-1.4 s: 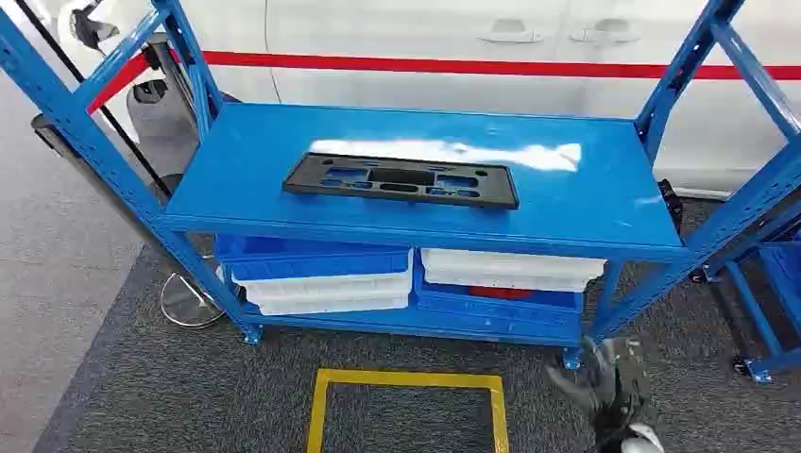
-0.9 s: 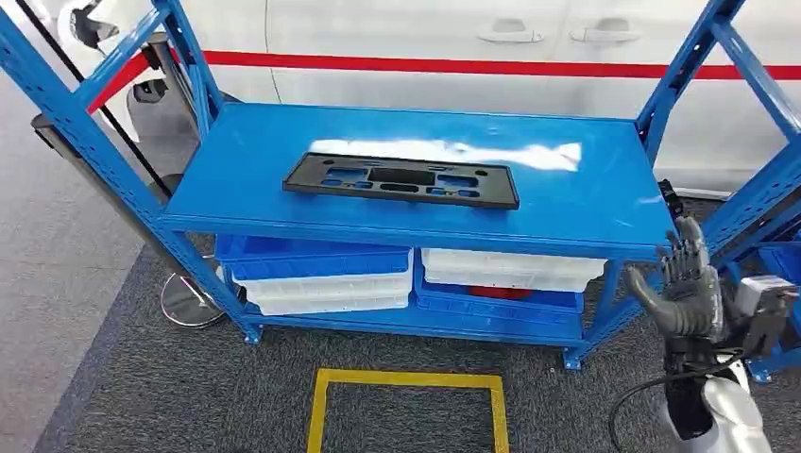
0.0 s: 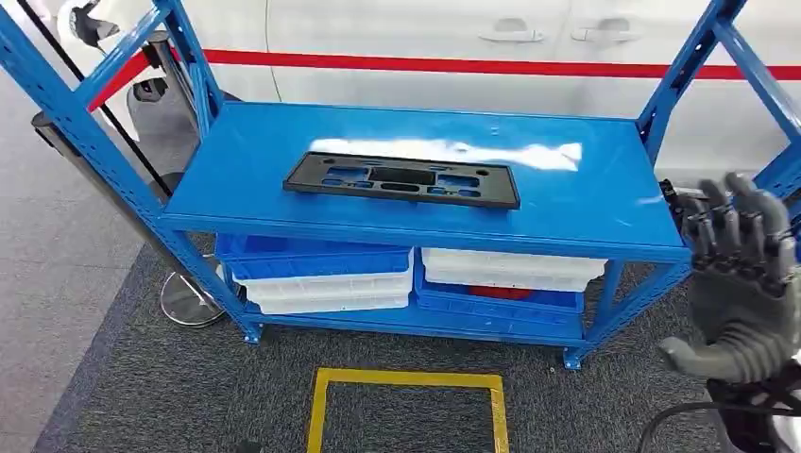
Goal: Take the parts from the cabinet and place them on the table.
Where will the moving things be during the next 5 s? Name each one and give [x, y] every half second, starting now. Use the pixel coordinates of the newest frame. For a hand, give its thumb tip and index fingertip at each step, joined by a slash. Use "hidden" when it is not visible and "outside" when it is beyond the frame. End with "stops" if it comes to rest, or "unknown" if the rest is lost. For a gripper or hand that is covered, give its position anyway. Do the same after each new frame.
black license plate holder: [402, 180] [414, 183] [427, 185] [439, 190] [451, 195] [468, 199] [462, 203] [484, 209] [468, 206] [473, 207] [477, 211]
right robot hand: [662, 345]/[683, 198] [616, 333]/[606, 195] [569, 320]/[529, 193] [541, 302]/[505, 185] [524, 280]/[517, 174] [493, 269]/[529, 179] [508, 262]/[533, 181] [481, 292]/[469, 222] [456, 325]/[428, 263] [464, 298]/[447, 229] [469, 282]/[457, 208]

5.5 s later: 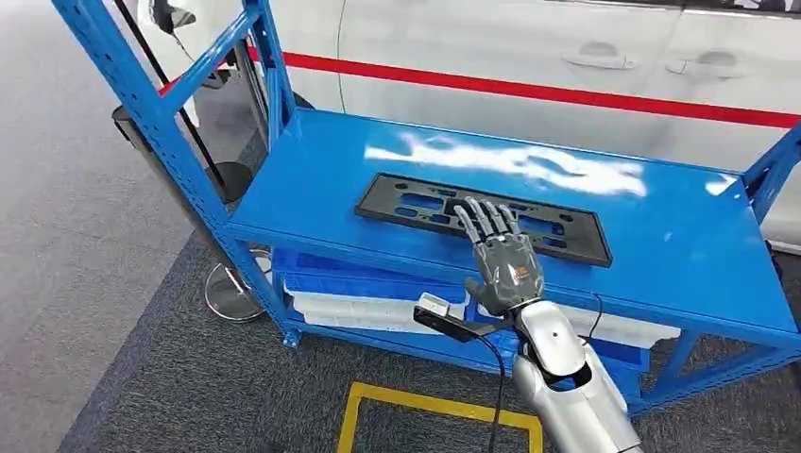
black license plate holder: [483, 218] [459, 225] [477, 240] [457, 248] [467, 254] [447, 259] [461, 264] [463, 230] [465, 197] [618, 178] [739, 183]
right robot hand: [467, 283]/[456, 206] [473, 287]/[462, 210] [477, 289]/[467, 215] [481, 289]/[471, 215] [483, 293]/[467, 219] [477, 295]/[456, 229] [474, 288]/[458, 257] [482, 262]/[472, 229] [489, 235]/[485, 202] [652, 232]/[645, 203] [788, 250]/[772, 222]

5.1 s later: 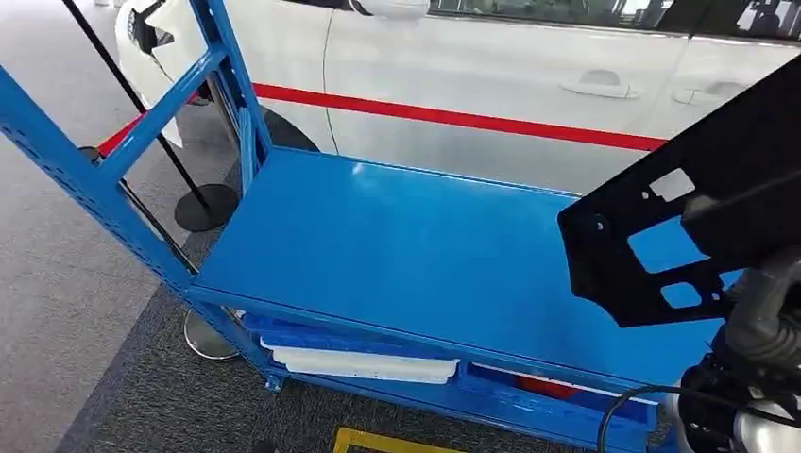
black license plate holder: [741, 188] [713, 224] [697, 239] [687, 273] [707, 309] [709, 316] [679, 291] [624, 259] [584, 249] [579, 246] [590, 246]
right robot hand: [793, 255]/[775, 226] [735, 292]/[749, 260] [698, 309]/[731, 281] [681, 345]/[714, 321] [710, 380]/[739, 356] [714, 389]/[746, 365] [675, 366]/[709, 346] [612, 330]/[642, 314] [566, 315]/[592, 298] [563, 311]/[589, 294] [577, 312]/[604, 296]

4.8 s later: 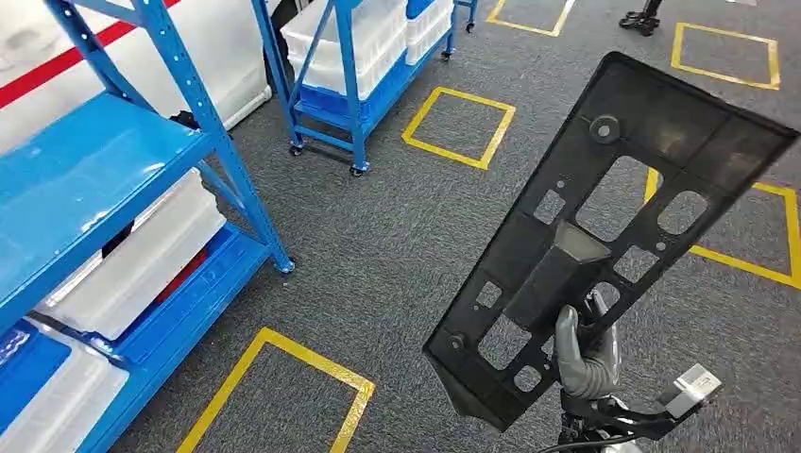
black license plate holder: [582, 244] [606, 250] [627, 264] [645, 273] [645, 280] [653, 284] [670, 290] [676, 304] [674, 302] [672, 286] [673, 215]
right robot hand: [568, 309]/[595, 294] [595, 317]/[622, 300] [612, 335]/[643, 320] [629, 348]/[661, 333] [631, 355]/[663, 340] [640, 361]/[672, 346] [656, 370]/[690, 357] [661, 384]/[697, 371] [660, 382]/[696, 370] [659, 367]/[695, 354] [655, 298]/[691, 278]

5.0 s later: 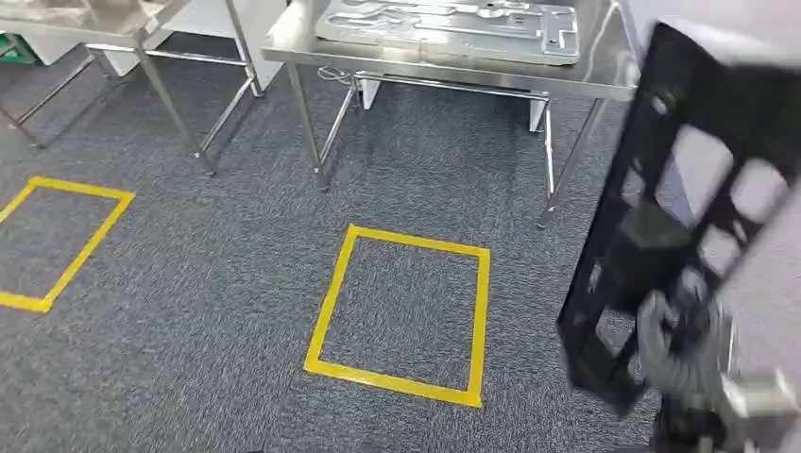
black license plate holder: [673, 215] [718, 128] [646, 100] [582, 88] [519, 101] [509, 107] [533, 109] [557, 110] [563, 106] [569, 102] [573, 103]
right robot hand: [655, 298]/[691, 278] [720, 179]/[751, 163] [665, 140]/[693, 118] [608, 115]/[632, 83] [547, 120]/[561, 75] [526, 120]/[530, 75] [533, 118]/[528, 79] [541, 116]/[526, 83] [554, 117]/[544, 83] [568, 117]/[563, 83] [579, 122]/[577, 86]

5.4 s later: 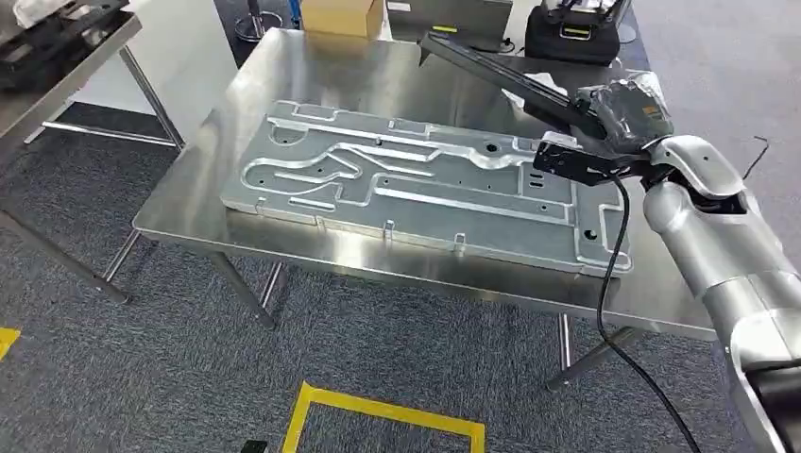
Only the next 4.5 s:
black license plate holder: [576, 110] [583, 125] [588, 128] [570, 131] [519, 142] [458, 160] [427, 204] [417, 215] stops
right robot hand: [584, 130]/[581, 93] [588, 143]/[586, 108] [592, 146]/[589, 110] [574, 148]/[569, 111] [527, 160]/[520, 123] [473, 178]/[463, 144] [442, 216]/[428, 188] [408, 234]/[404, 171] [393, 230]/[400, 169] [408, 169]/[431, 44]

